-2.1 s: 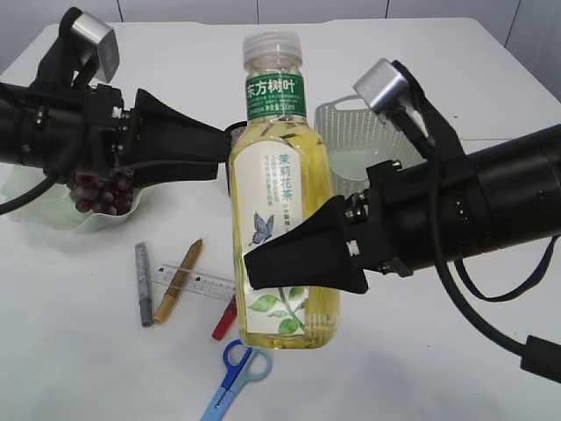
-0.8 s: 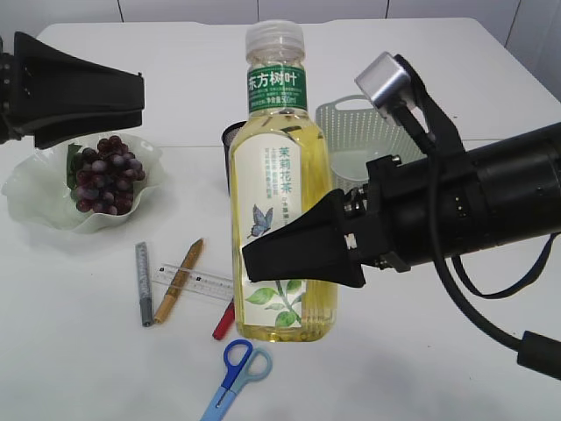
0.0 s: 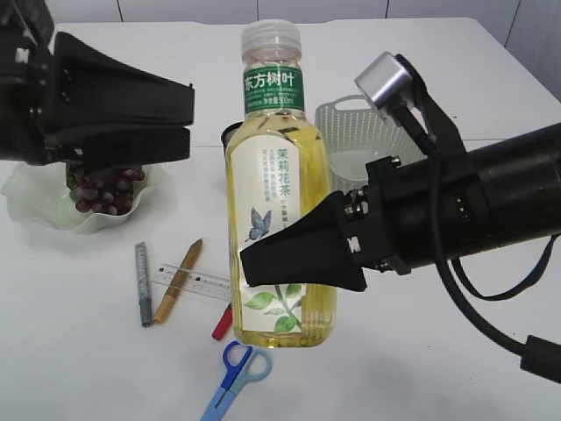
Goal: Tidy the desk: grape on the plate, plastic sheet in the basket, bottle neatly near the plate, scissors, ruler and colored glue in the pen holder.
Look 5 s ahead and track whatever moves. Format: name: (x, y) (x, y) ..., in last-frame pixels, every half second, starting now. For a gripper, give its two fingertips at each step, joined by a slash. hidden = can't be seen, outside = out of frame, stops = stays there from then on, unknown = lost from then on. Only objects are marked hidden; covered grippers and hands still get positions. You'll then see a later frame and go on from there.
bottle of yellow tea: (280, 198) (273, 213) (274, 221) (274, 228) (274, 231) (274, 230) (274, 229) (273, 228) (272, 226) (268, 232) (260, 248)
robot's left gripper: (197, 150)/(198, 118) (231, 163)/(235, 131) (254, 168)/(258, 136) (283, 168)/(289, 132) (294, 155)/(298, 123) (295, 142)/(298, 122) (295, 140)/(298, 121) (295, 140)/(298, 120) (295, 136)/(297, 119) (295, 135)/(297, 117) (293, 154)/(296, 140)
robot's right gripper: (246, 270)/(268, 257) (239, 286)/(260, 275) (238, 294)/(258, 284) (240, 306)/(260, 294) (239, 300)/(259, 291) (238, 298)/(259, 290) (238, 297)/(258, 288) (238, 296)/(258, 288) (233, 292)/(258, 283) (231, 288)/(258, 282) (224, 273)/(259, 275)

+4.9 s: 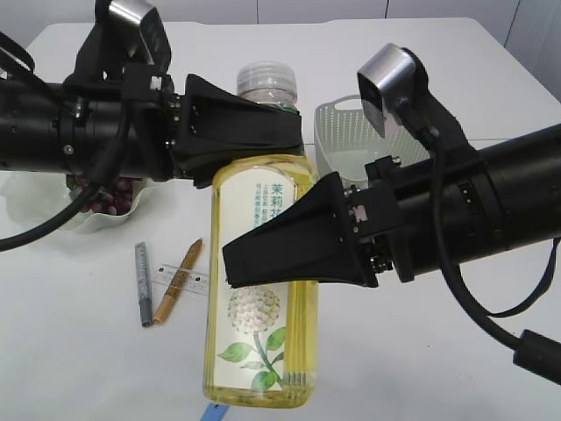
bottle of yellow tea: (263, 249) (252, 250) (240, 253) (220, 244) (203, 238) (192, 235) (184, 233) (183, 233) (168, 231) (97, 237) (23, 206)
robot's left gripper: (295, 154)/(298, 139) (276, 151)/(278, 135) (276, 159)/(278, 145) (248, 167)/(253, 156) (230, 157)/(234, 146) (222, 161)/(227, 150) (215, 162)/(220, 151) (215, 162)/(220, 151) (210, 170)/(217, 161) (146, 189)/(162, 184) (17, 162)/(43, 163)
robot's right gripper: (224, 274)/(259, 276) (224, 267)/(260, 269) (226, 272)/(264, 280) (226, 289)/(259, 294) (240, 316)/(270, 310) (324, 327)/(368, 312) (402, 306)/(454, 292) (417, 307)/(449, 298) (446, 314)/(474, 301) (463, 321)/(490, 306) (496, 312)/(524, 295)

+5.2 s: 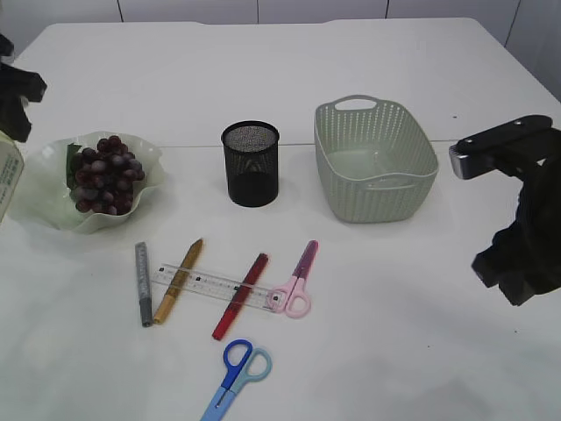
bottle of yellow tea: (0, 184) hidden (0, 211) (0, 208) (5, 207) (15, 218) (21, 228) (23, 227) stops
robot's left gripper: outside/(22, 132) outside outside outside outside outside/(16, 162) outside/(22, 170) (1, 171)/(28, 170) (6, 171)/(39, 171) (8, 170)/(44, 171) outside/(35, 151)
robot's right gripper: (514, 297)/(544, 281) (514, 291)/(546, 276) (512, 281)/(543, 265) (497, 258)/(527, 243) (478, 230)/(507, 215) (467, 217)/(496, 202) (464, 213)/(493, 198) stops

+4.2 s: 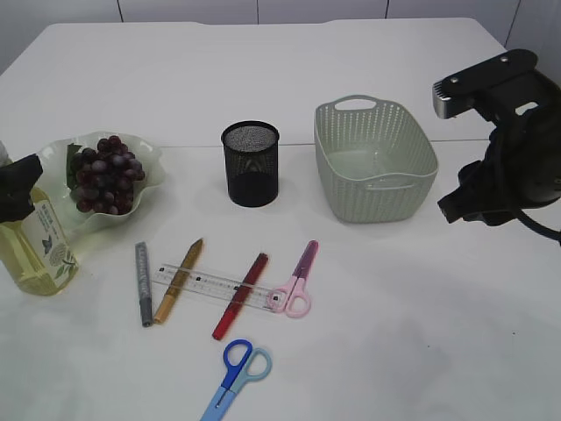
robot's left gripper: (8, 170)/(44, 171) (7, 169)/(43, 170) outside/(34, 155) outside/(11, 160) outside outside outside outside outside stops
robot's right gripper: (463, 212)/(492, 197) (463, 212)/(492, 197) (463, 212)/(492, 197) (476, 225)/(505, 209) (484, 232)/(513, 216) (499, 245)/(528, 229) (510, 285)/(542, 271) (493, 312)/(527, 303) (468, 325)/(504, 320) (458, 315)/(490, 306) (384, 210)/(409, 200)

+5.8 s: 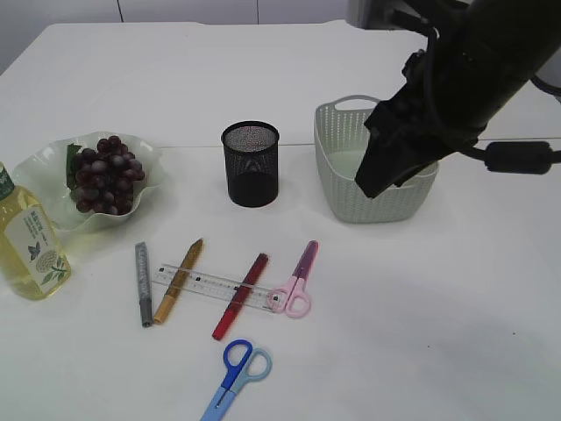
robot's right gripper: (363, 187)/(386, 177) (374, 187)/(400, 179) (373, 187)/(411, 186) (369, 184)/(410, 185) (372, 188)/(417, 193) (347, 241)/(390, 245) (335, 236)/(376, 242) (334, 234)/(375, 241) (332, 221)/(372, 231) (310, 257)/(347, 267) (294, 267)/(331, 275)

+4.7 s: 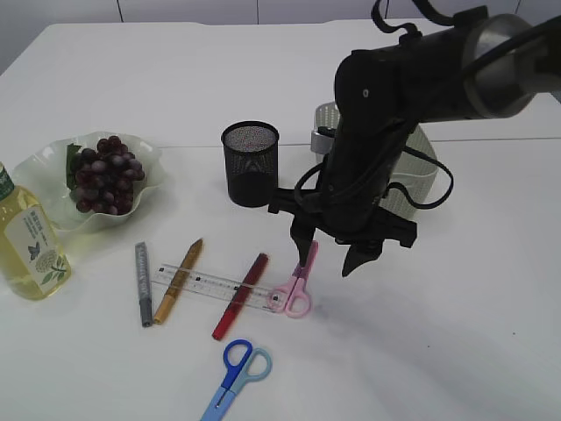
robot's right gripper: (302, 260)/(339, 269) (293, 274)/(331, 283) (260, 305)/(300, 315) (236, 314)/(276, 330) (240, 332)/(277, 348) (223, 336)/(261, 352) (225, 345)/(263, 361) (231, 348)/(269, 364) (235, 350)/(265, 362) (231, 353)/(259, 365) (222, 358)/(249, 372)

